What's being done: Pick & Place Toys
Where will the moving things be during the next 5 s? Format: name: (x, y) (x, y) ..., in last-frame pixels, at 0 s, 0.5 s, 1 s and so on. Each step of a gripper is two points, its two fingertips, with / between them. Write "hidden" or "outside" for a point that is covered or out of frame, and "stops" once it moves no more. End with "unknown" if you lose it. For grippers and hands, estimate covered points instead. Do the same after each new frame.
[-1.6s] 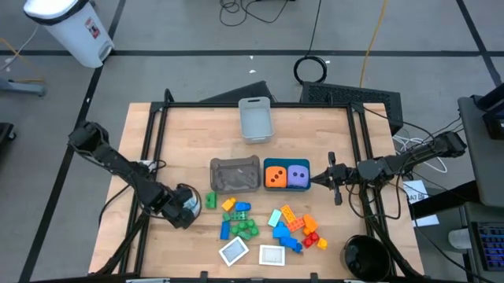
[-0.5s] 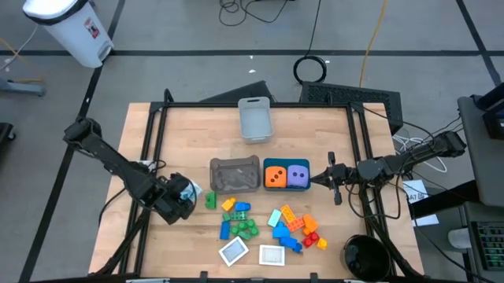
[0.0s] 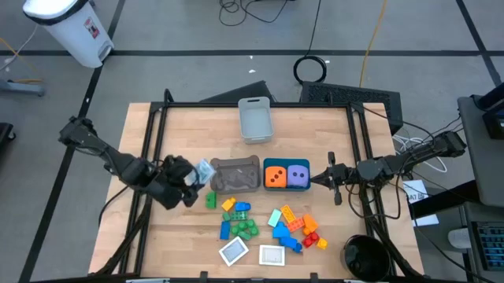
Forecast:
light blue card box: (201, 173) (219, 175) (238, 177) (238, 180) stops
robot's left gripper: (197, 169)/(206, 182) (229, 160)/(233, 176) (233, 170)/(234, 185) (232, 170)/(234, 184) (229, 161)/(232, 175) (226, 165)/(228, 179) (226, 165)/(228, 179) (241, 207)/(238, 223) (239, 247)/(238, 264) (219, 255)/(220, 271) (200, 234)/(203, 250)

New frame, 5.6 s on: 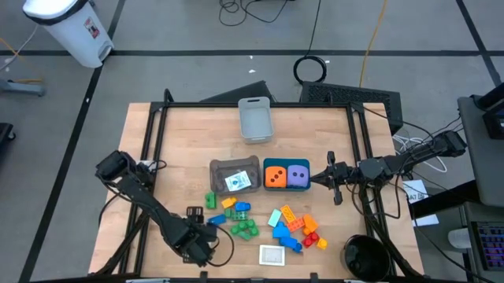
robot's left gripper: (199, 224)/(198, 240) (202, 223)/(204, 239) (204, 220)/(203, 242) (203, 222)/(201, 242) (205, 228)/(204, 248) (204, 232)/(201, 251) (206, 228)/(204, 248) (201, 228)/(200, 247) (202, 222)/(205, 241) stops

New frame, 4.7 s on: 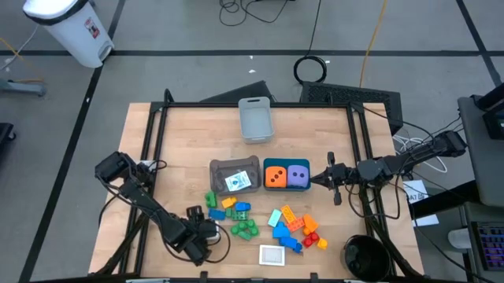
white and gray card box: (207, 233) (206, 232) (209, 220) (223, 185) (233, 172) (238, 175) stops
robot's left gripper: (205, 222)/(207, 237) (199, 230)/(201, 240) (206, 228)/(207, 231) (221, 185)/(222, 188) (231, 176)/(232, 179) (232, 183)/(233, 188) (231, 178)/(233, 188) (230, 169)/(234, 178) (231, 155)/(236, 165) (242, 171)/(246, 184) (225, 175)/(229, 187)

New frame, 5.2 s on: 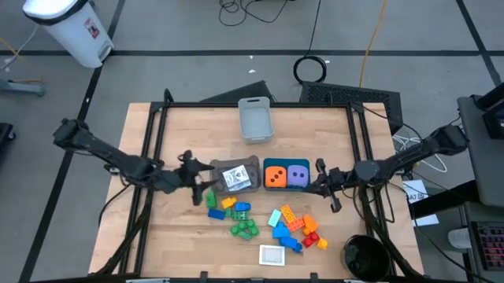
yellow block: (322, 244) (322, 244) (322, 244) (322, 245) (321, 244) (320, 244) (315, 230) (288, 200) (271, 178) stops
robot's left gripper: (215, 167)/(219, 180) (201, 161)/(203, 173) (202, 165)/(204, 176) (201, 161)/(204, 171) (201, 160)/(204, 169) (200, 159)/(204, 169) (201, 159)/(204, 169) (200, 151)/(203, 159) (221, 151)/(222, 165) (261, 163)/(261, 180) (271, 170)/(270, 183)
robot's right gripper: (302, 190)/(302, 190) (289, 219)/(288, 216) (293, 240)/(289, 228) (321, 245)/(320, 232) (325, 250)/(324, 238) (322, 246)/(322, 240) (324, 239)/(323, 233) (292, 203)/(291, 196) (276, 180)/(275, 174) stops

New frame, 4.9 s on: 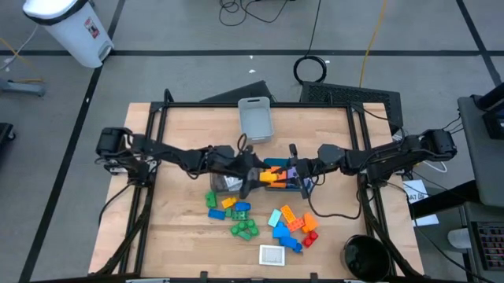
yellow block: (269, 177) (267, 175) (251, 118) (256, 120) (261, 122) stops
chunky blue block: (288, 242) (288, 242) (288, 242) (288, 242) (288, 242) (288, 242) (288, 242) (288, 242) (288, 242) (287, 243) (280, 219)
robot's left gripper: (271, 168)/(270, 183) (268, 171)/(267, 178) (252, 115)/(256, 120) (256, 114)/(260, 118) (252, 111)/(263, 123) (241, 136)/(242, 155) (234, 144)/(239, 161) (237, 144)/(242, 159) stops
robot's right gripper: (273, 180)/(272, 174) (276, 180)/(273, 169) (296, 177)/(293, 164) (297, 178)/(295, 167) (297, 178)/(295, 166) (301, 182)/(297, 171) (292, 221)/(288, 206) (288, 245)/(287, 230) (292, 252)/(291, 237) (290, 247)/(289, 239) (283, 230)/(282, 222)

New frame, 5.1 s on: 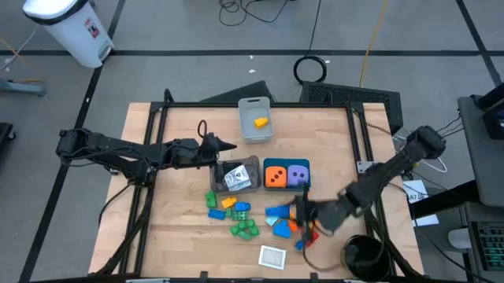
chunky blue block: (277, 211) (264, 133) (265, 126) (254, 128) stops
orange block: (310, 222) (310, 222) (310, 222) (310, 222) (310, 222) (310, 222) (309, 221) hidden (335, 215) (332, 220) hidden
robot's right gripper: (279, 213)/(279, 205) (264, 136)/(266, 130) (264, 130)/(267, 123) (267, 157)/(269, 142) (301, 206)/(302, 191) (307, 222)/(312, 210) (305, 224)/(311, 212) (310, 224)/(315, 215) (312, 219)/(313, 211) (293, 228)/(289, 214) (323, 226)/(321, 212)

